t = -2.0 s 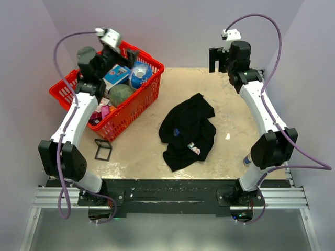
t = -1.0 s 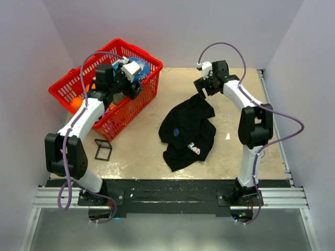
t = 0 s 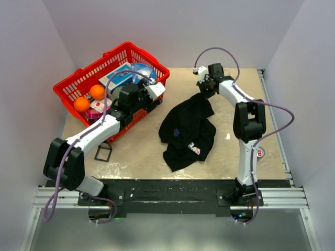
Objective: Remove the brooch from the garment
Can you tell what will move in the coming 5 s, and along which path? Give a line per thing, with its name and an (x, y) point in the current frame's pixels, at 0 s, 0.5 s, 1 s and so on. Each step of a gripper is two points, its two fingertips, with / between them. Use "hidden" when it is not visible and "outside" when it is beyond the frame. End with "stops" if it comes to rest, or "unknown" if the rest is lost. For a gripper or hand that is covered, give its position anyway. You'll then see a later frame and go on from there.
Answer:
black T-shirt with floral print: (188, 132) (190, 121) (191, 122) (192, 118) (194, 115) (196, 119) (196, 120) (195, 117) (190, 110) (187, 114) (179, 113)
round blue brooch: (176, 132) (180, 121) (180, 122) (181, 119) hidden hidden hidden hidden hidden hidden hidden
red basket of groceries: (113, 90) (106, 83) (101, 80) stops
robot's left gripper: (146, 87)/(156, 99) (141, 69)/(151, 79) (137, 51)/(151, 65) (169, 78)/(177, 94) (174, 93)/(180, 104) (183, 90)/(187, 100) (190, 103)/(190, 103) (167, 77)/(167, 77) (175, 58)/(180, 69) (189, 59)/(190, 63) (156, 53)/(156, 53)
robot's right gripper: (202, 96)/(203, 96) (209, 62)/(209, 62) (208, 67)/(209, 66) (215, 54)/(215, 54) (220, 50)/(221, 50) (225, 62)/(226, 62) (228, 64)/(229, 63) (223, 57)/(223, 57) (199, 42)/(199, 42) (193, 53)/(193, 53) (201, 74)/(213, 62)

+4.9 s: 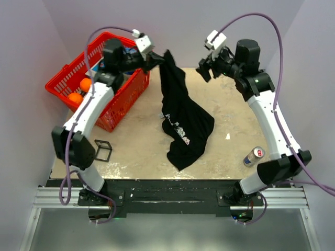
black T-shirt with floral print: (185, 116) (151, 98) (151, 100) (172, 81) (197, 86) (198, 102) (198, 106) (198, 106) (198, 106) (198, 101) (206, 82)
round blue brooch: hidden (132, 98) hidden (154, 88) hidden hidden hidden hidden hidden hidden (155, 95)
robot's left gripper: (165, 58)/(165, 58) (140, 38)/(140, 38) (140, 44)/(140, 44) (142, 37)/(142, 37) (150, 59)/(150, 59) (149, 103)/(149, 103) (149, 101)/(149, 101) (148, 100)/(148, 100) (148, 100)/(148, 100) (147, 97)/(147, 97) (135, 46)/(135, 46)
robot's right gripper: (197, 69)/(209, 56) (187, 114)/(194, 101) (163, 112)/(165, 106) (204, 65)/(204, 64) (212, 85)/(212, 84) (207, 101)/(215, 94) (210, 102)/(217, 99) (222, 114)/(229, 111) (221, 117)/(228, 114) (228, 102)/(228, 102) (275, 41)/(276, 41)

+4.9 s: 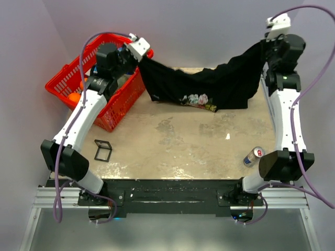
black T-shirt with floral print: (205, 84) (209, 69) (215, 59) (205, 62) (186, 85) (194, 109) (191, 119) (191, 118) (194, 120) stops
round blue brooch: (155, 97) (151, 76) (147, 68) (128, 72) (87, 97) (132, 99) (141, 100) (144, 99) (149, 98) hidden hidden
robot's left gripper: (139, 54)/(139, 54) (122, 23)/(122, 23) outside outside outside (122, 8)/(122, 8) (152, 58)/(152, 58) (158, 55)/(158, 55) (163, 49)/(170, 60) (162, 85)/(165, 90) (164, 129)/(165, 130)
robot's right gripper: (268, 43)/(269, 43) (301, 32)/(301, 32) (327, 0)/(328, 0) outside outside (279, 44)/(280, 44) (241, 69)/(242, 69) (245, 61)/(245, 61) (244, 66)/(255, 65) (223, 94)/(230, 88) (227, 122)/(228, 121)

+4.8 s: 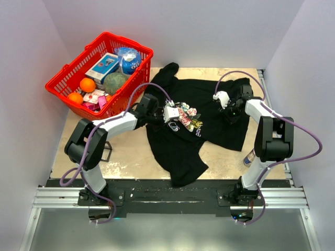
black T-shirt with floral print: (195, 121) (195, 121) (196, 121) (196, 121) (197, 121) (202, 123) (205, 124) stops
round blue brooch: hidden hidden (150, 106) (150, 106) (153, 107) (159, 111) (164, 114) (162, 118) (156, 125) hidden hidden
robot's left gripper: (167, 124)/(167, 126) (159, 140)/(159, 141) (156, 161)/(156, 164) (139, 106)/(151, 114) (135, 108)/(145, 114) (141, 113)/(155, 119) (154, 113)/(165, 116) (157, 123)/(157, 123) (143, 135)/(148, 136) (137, 132)/(145, 134) (133, 131)/(141, 133)
robot's right gripper: (224, 122)/(226, 120) (235, 117)/(236, 115) (242, 124)/(243, 122) (201, 99)/(207, 92) (176, 117)/(179, 113) (198, 133)/(200, 128) (193, 115)/(197, 109) (177, 112)/(181, 107) (160, 127)/(163, 119) (150, 132)/(154, 122) (151, 126)/(155, 117)

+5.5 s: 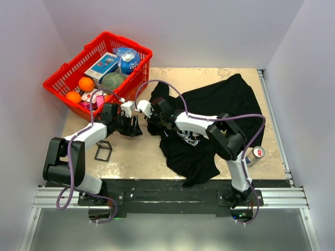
robot's left gripper: (134, 131)/(141, 133) (137, 131)/(143, 133) (141, 128)/(147, 130) (147, 102)/(153, 104) (153, 104)/(158, 106) (156, 107)/(161, 109) (157, 108)/(162, 111) (152, 103)/(157, 108) (153, 104)/(158, 108) (153, 105)/(159, 109) (165, 105)/(169, 113)
robot's right gripper: (155, 121)/(157, 117) (160, 117)/(160, 116) (163, 117)/(163, 116) (161, 114)/(162, 114) (164, 105)/(165, 104) (164, 104)/(164, 103) (163, 102)/(163, 101) (165, 103)/(165, 103) (174, 101)/(174, 101) (185, 116)/(185, 116) (176, 114)/(177, 114)

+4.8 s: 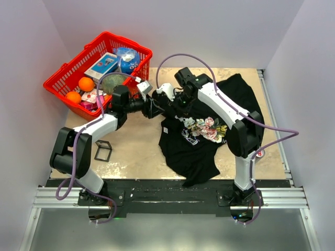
robot's left gripper: (160, 104)/(165, 111) (170, 107)/(172, 113) (164, 102)/(167, 108) (165, 111)/(168, 117) (180, 129)/(180, 130) (182, 127)/(187, 133) (180, 131)/(185, 139) (180, 134)/(185, 144) stops
robot's right gripper: (179, 116)/(179, 116) (176, 113)/(177, 112) (176, 113)/(177, 113) (182, 126)/(182, 126) (188, 141)/(189, 141) (186, 145)/(187, 145) stops

